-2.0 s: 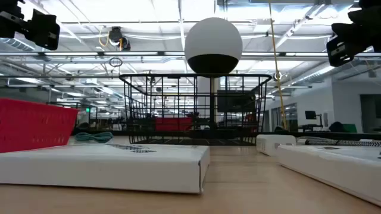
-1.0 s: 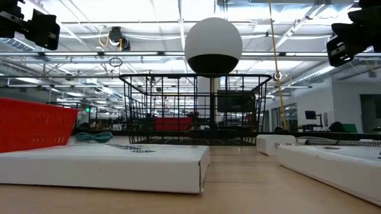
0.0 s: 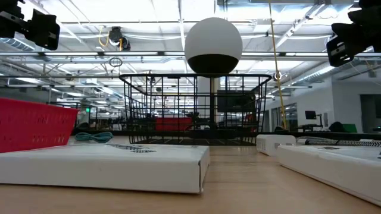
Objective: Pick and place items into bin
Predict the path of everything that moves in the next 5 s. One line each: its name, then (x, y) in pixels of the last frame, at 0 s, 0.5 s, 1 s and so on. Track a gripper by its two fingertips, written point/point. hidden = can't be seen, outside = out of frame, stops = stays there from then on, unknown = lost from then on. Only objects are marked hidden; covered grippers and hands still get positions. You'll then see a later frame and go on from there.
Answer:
black and white braided cable: (341, 143) (341, 143) (341, 143) (341, 143) (341, 143) (341, 143) (341, 143) (339, 141) (335, 129) (325, 83) (286, 39)
black wire basket: (195, 109) (195, 109) (195, 109) (195, 109) (195, 109) (195, 109) (195, 109) (195, 109) (195, 109) (193, 109) (184, 99)
robot's left gripper: (53, 18)/outside (57, 17)/outside (74, 7)/outside outside (78, 1)/outside (80, 4)/outside (80, 6)/outside (80, 7)/outside (80, 7)/outside (78, 7)/outside (87, 7)/outside
robot's right gripper: (354, 11)/(339, 21) outside (325, 2)/(316, 14) (283, 51)/(282, 58) (342, 88)/(348, 93) (354, 128)/(364, 130) (355, 150)/(374, 157) (365, 155)/(368, 156) (351, 134)/(352, 134) (326, 79)/(326, 80) (278, 26)/(278, 27)

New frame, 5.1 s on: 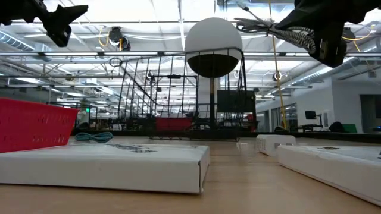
black and white braided cable: (277, 31) (284, 14) (239, 16) (194, 18) (148, 19) (97, 17) (46, 15) (37, 42) (32, 71) (34, 103) (37, 112)
black wire basket: (182, 96) (176, 109) stops
robot's left gripper: (89, 6)/outside (97, 10)/outside outside outside outside outside outside (51, 45)/(51, 42) (32, 72)/(32, 69) (19, 80)/(20, 74) (22, 83)/(22, 72)
robot's right gripper: (280, 26)/(280, 27) (283, 10)/(283, 12) (209, 6)/(209, 8) (156, 7)/(157, 9) (153, 1)/(154, 3) outside outside outside outside stops

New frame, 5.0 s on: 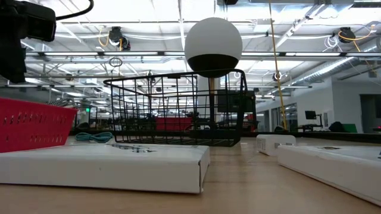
robot's left gripper: (22, 83)/(22, 72) (39, 88)/(34, 82) (55, 98)/(51, 98) (75, 94)/(78, 89) (88, 75)/(85, 65) (103, 45)/(83, 37) (92, 64)/(75, 58) (100, 93)/(88, 92) (95, 101)/(89, 98) (91, 119)/(88, 117) (85, 129)/(84, 129)

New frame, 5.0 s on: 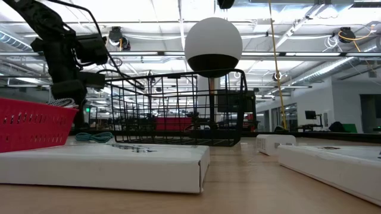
teal braided cable: (94, 137) (94, 137) (94, 137) (95, 137) (95, 135) (94, 132) (90, 121) (86, 110) (86, 89) (54, 77) (35, 86)
black wire basket: (176, 109) (176, 109) (176, 109) (177, 109) (178, 109) (180, 109) (185, 110) (190, 110) stops
robot's left gripper: (85, 129)/(84, 129) (88, 133)/(85, 133) (90, 135)/(85, 134) (83, 143)/(78, 144) (80, 144)/(80, 144) (73, 136)/(73, 136) (71, 119)/(72, 119) (55, 117)/(56, 116) (60, 87)/(61, 86) outside outside

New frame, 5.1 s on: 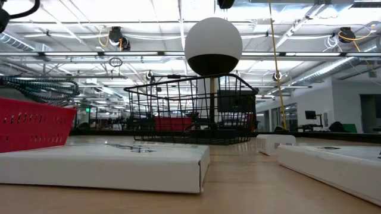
teal braided cable: (32, 89) (37, 97) (39, 99) stops
black wire basket: (191, 111) (191, 111) (191, 111) (191, 111) (191, 111) (191, 111) (191, 111) (187, 110) (181, 109) stops
robot's left gripper: outside outside outside (73, 46)/(65, 32) (113, 63)/(109, 59) (134, 82)/(128, 82) (136, 98)/(129, 99) (134, 99)/(131, 99) (133, 97)/(132, 96) (131, 93)/(130, 92) (132, 93)/(131, 91)

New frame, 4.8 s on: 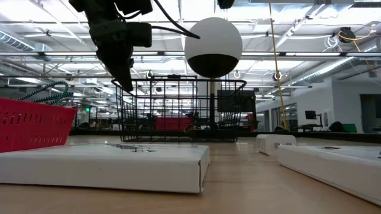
robot's left gripper: (132, 93)/(132, 92) (131, 93)/(130, 89) (132, 76)/(132, 70) (144, 9)/outside outside outside outside outside outside outside outside
robot's right gripper: outside outside outside outside outside outside outside outside outside/(185, 24) (229, 45)/(255, 94) (256, 83)/(286, 109)

